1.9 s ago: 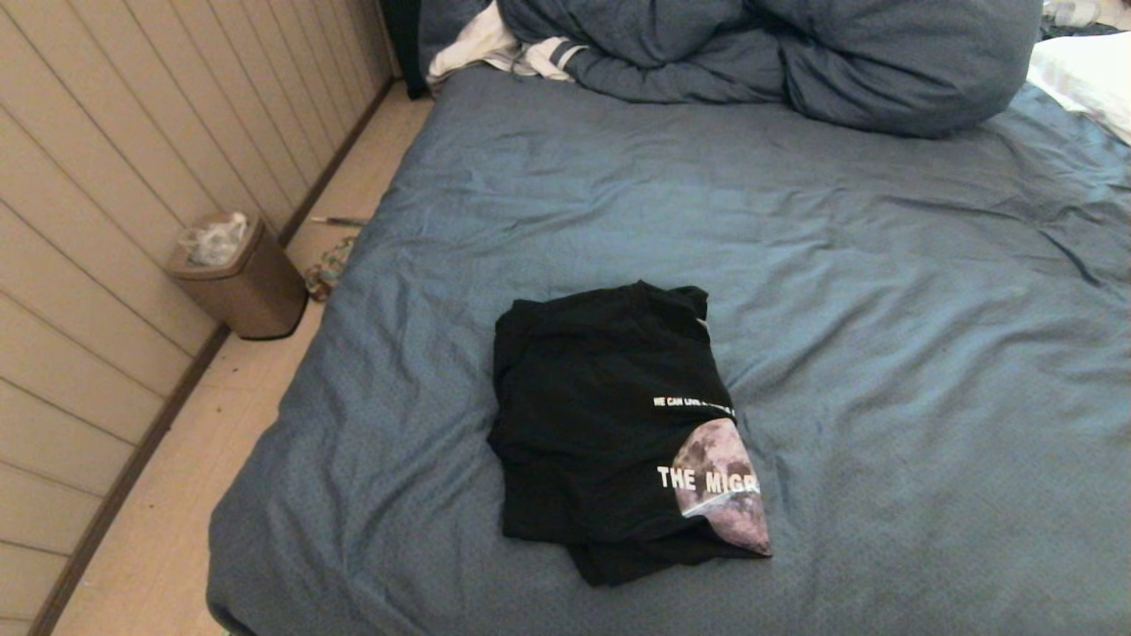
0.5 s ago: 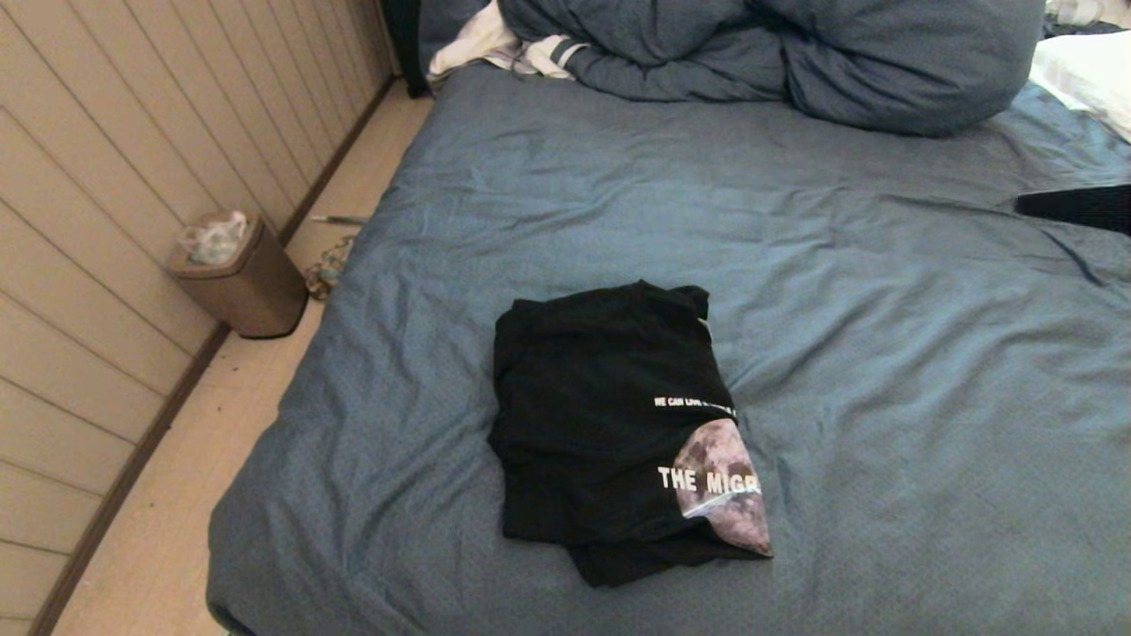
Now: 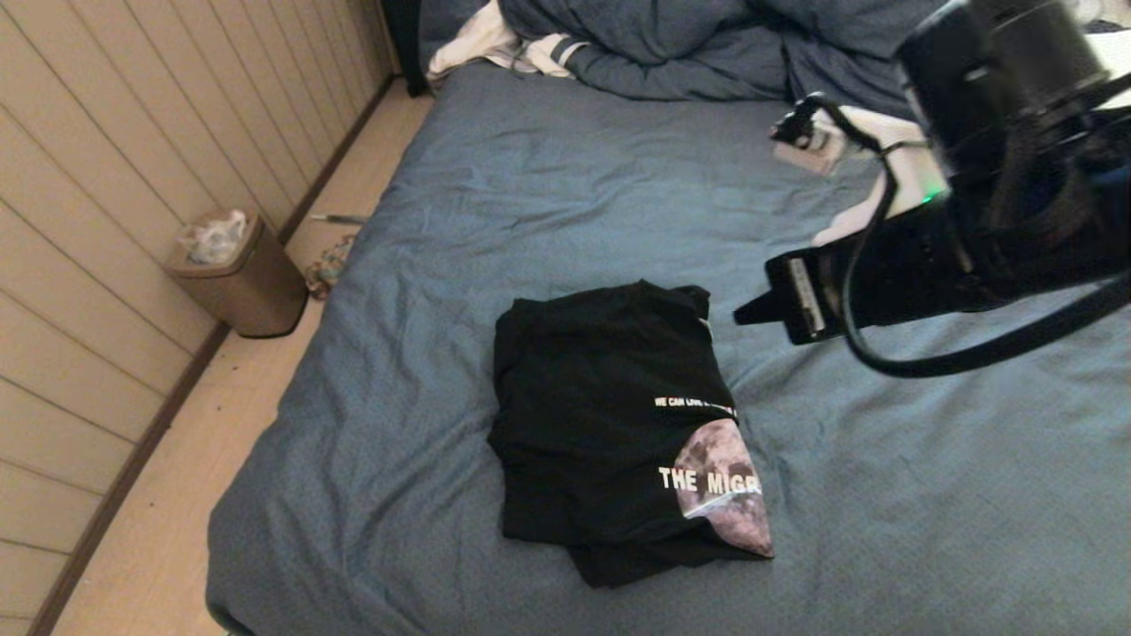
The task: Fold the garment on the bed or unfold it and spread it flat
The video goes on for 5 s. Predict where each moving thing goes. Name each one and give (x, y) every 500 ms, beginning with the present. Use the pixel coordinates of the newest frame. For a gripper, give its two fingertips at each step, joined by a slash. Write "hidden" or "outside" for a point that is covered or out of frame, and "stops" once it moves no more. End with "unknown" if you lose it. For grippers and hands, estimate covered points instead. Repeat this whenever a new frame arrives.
black printed T-shirt: (622, 435) (622, 435) (622, 435) (622, 435) (622, 435) (624, 433) (636, 428) (666, 411) (711, 420) (756, 431) (773, 435)
robot's right gripper: (734, 316)/(737, 315) (596, 417)/(617, 403) (520, 465)/(580, 417) (487, 480)/(554, 426) (524, 445)/(527, 443) (545, 415)/(548, 413) (637, 342)/(640, 341) (826, 307)/(830, 306) (959, 365)/(963, 365) (1035, 422)/(1038, 423) (1033, 433)/(1036, 433)

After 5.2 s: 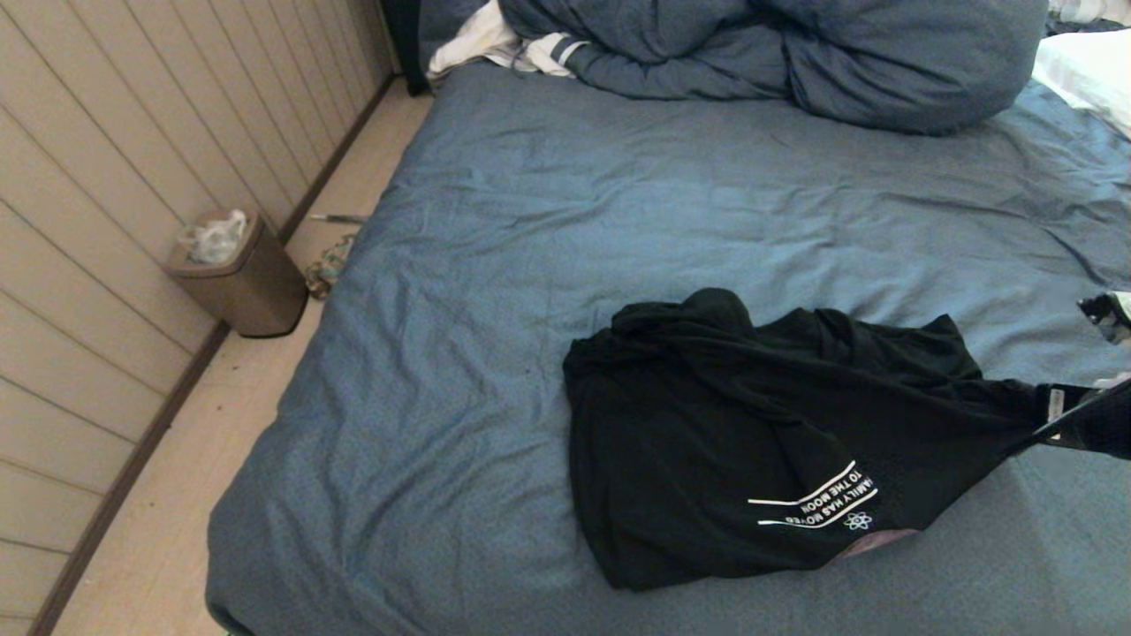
black printed T-shirt: (774, 435) (773, 437) (771, 438) (771, 438) (771, 438) (771, 438) (771, 438) (771, 438) (772, 437) (775, 439) (793, 455)
robot's left gripper: outside outside outside outside (181, 407)/(182, 407) (425, 341)/(426, 341) (455, 373)/(456, 373) (458, 379)/(459, 379) (459, 379)/(460, 378) (463, 385)/(464, 385) (468, 391)/(469, 391)
robot's right gripper: (1032, 412)/(1035, 413) (1035, 403)/(1062, 406) (996, 389)/(1076, 398) (890, 305)/(929, 313) (773, 303)/(775, 304) (694, 316)/(736, 313) (680, 323)/(740, 319) (698, 326)/(717, 325) (717, 317)/(719, 317) (788, 318)/(791, 318) (1026, 510)/(1029, 509)

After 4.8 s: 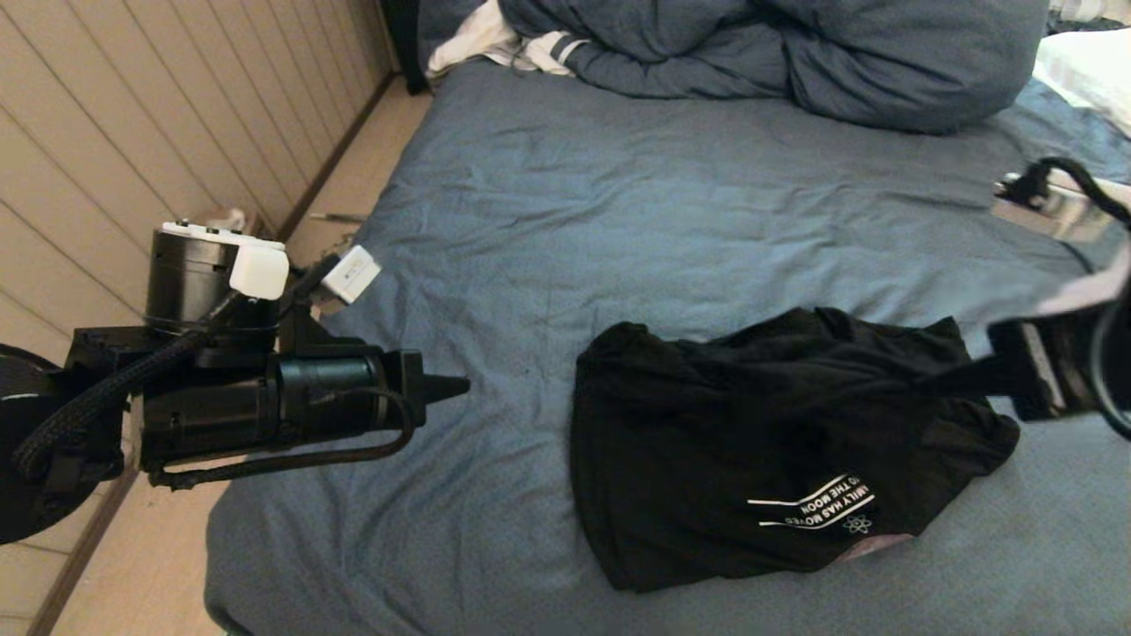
black printed T-shirt: (778, 443) (816, 472) (816, 484) (816, 484) (816, 484) (816, 484) (816, 484) (816, 484) (816, 484) (816, 484) (798, 479)
robot's left gripper: (463, 386)/(465, 386) (469, 395)/(470, 395) (475, 401)/(476, 401) (478, 398)/(479, 398) (505, 347)/(506, 347) (583, 359)/(584, 359) (599, 384)/(623, 386) (557, 360)/(610, 362) (570, 386)/(635, 393) (602, 399)/(643, 404) (626, 399)/(628, 400)
robot's right gripper: (912, 388)/(915, 388) outside outside outside (982, 430)/(1022, 427) (876, 291)/(878, 291) (837, 301)/(840, 302) stops

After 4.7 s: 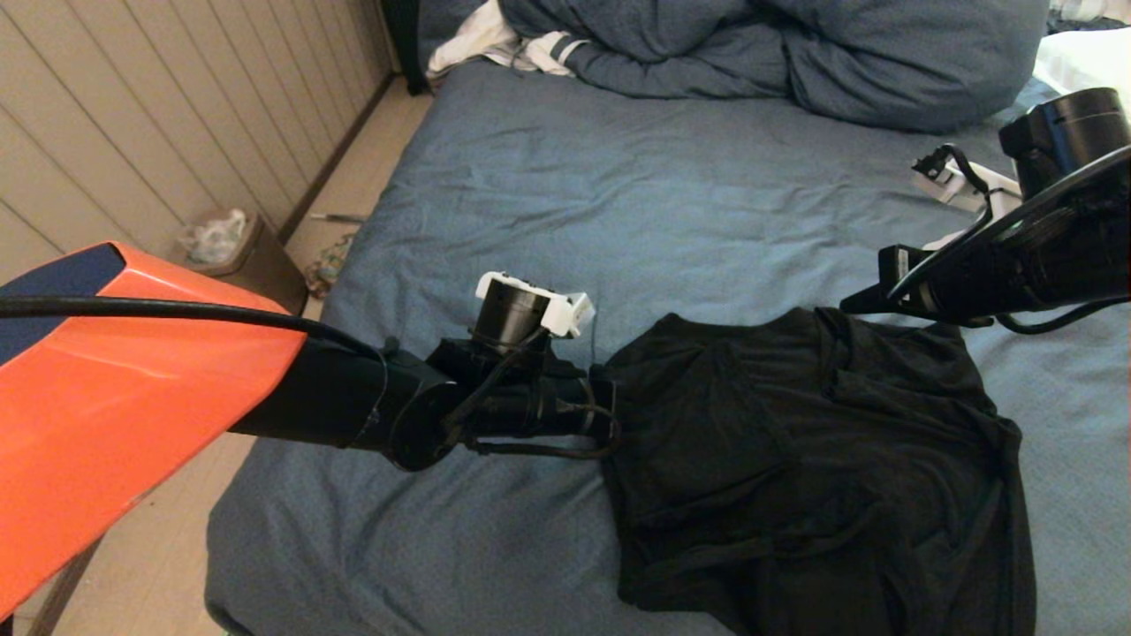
black printed T-shirt: (816, 484) (782, 475) (747, 466) (709, 455) (693, 451) (684, 449) stops
robot's left gripper: (621, 408)/(627, 408) (619, 378)/(621, 378) (527, 294)/(529, 293) (466, 272)/(468, 272) (451, 270)/(452, 270) (431, 282)/(463, 274) (405, 277)/(455, 265) (560, 328)/(562, 328) (656, 384)/(657, 384) (645, 385)/(700, 399) (615, 379)/(688, 399)
robot's right gripper: (838, 306)/(841, 307) (837, 307)/(839, 308) (827, 306)/(829, 306) (817, 308)/(819, 308) (810, 308)/(812, 308) (810, 309)/(813, 310) (811, 310)/(813, 310) (813, 291)/(815, 292) (802, 274)/(804, 274) (796, 275)/(798, 276) (793, 277)/(795, 277)

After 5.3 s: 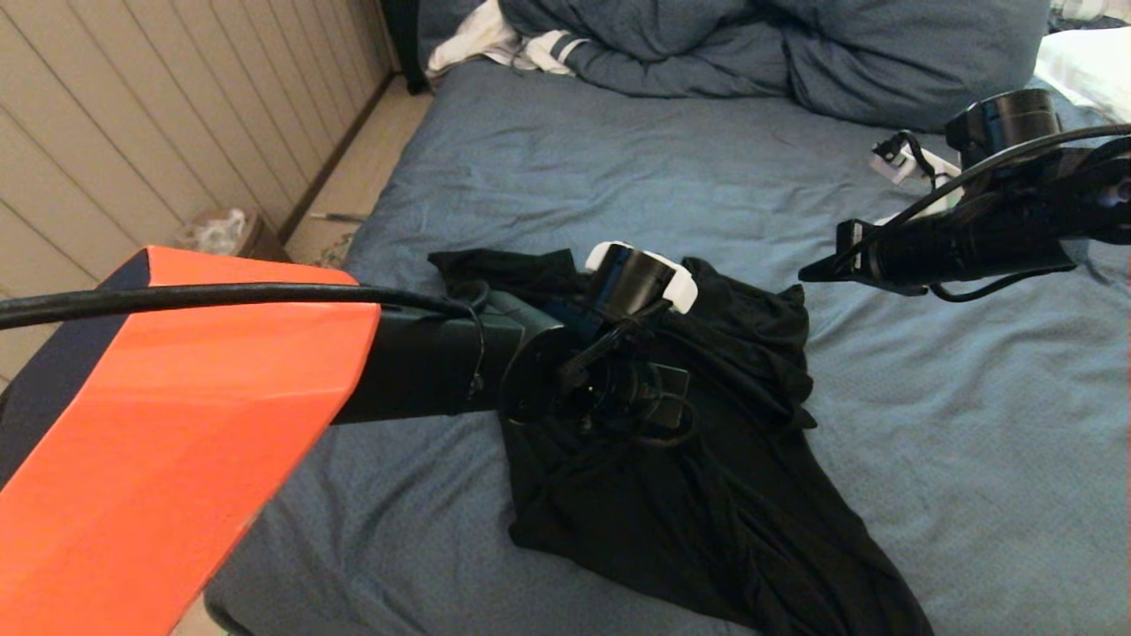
black printed T-shirt: (684, 449) (684, 449) (681, 453) (674, 464) (672, 468) (672, 468) (672, 468) (672, 468) (670, 469) (667, 471) (661, 473)
robot's left gripper: (625, 383)/(678, 397) (652, 417)/(653, 417) (613, 483)/(615, 483) outside outside outside (639, 614)/(641, 616) (596, 540)/(597, 541) (526, 634)/(527, 634) outside outside

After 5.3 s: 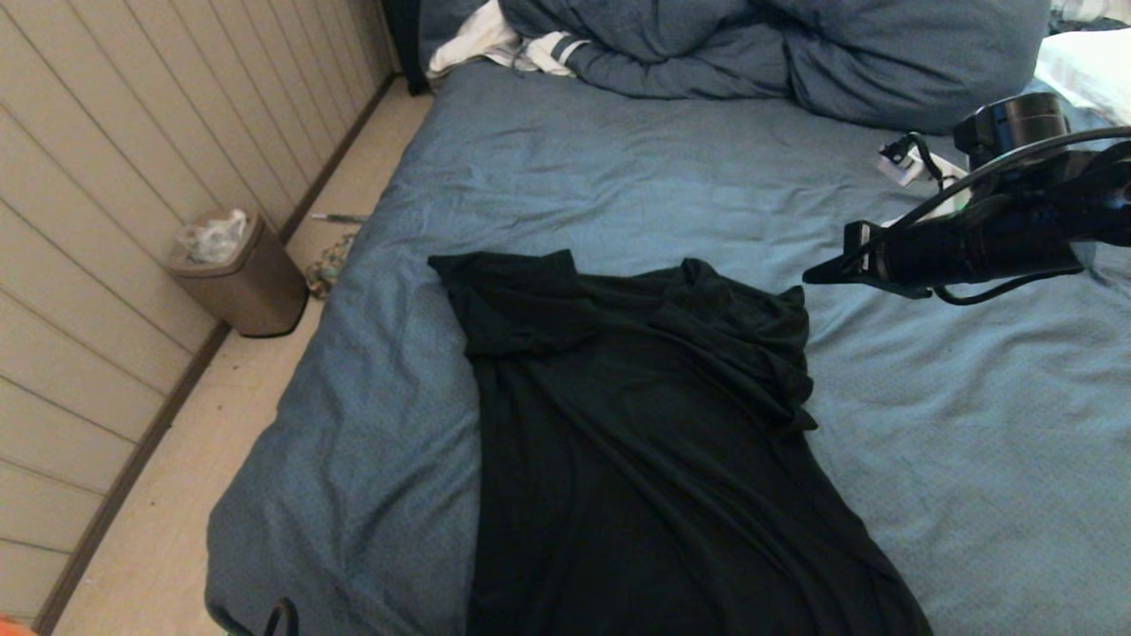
robot's left gripper: outside outside outside outside (476, 511)/(559, 559) (507, 340)/(532, 344) (555, 271)/(556, 271) (563, 295)/(604, 298) (559, 316)/(612, 322) (576, 311)/(577, 311) (487, 265)/(489, 265)

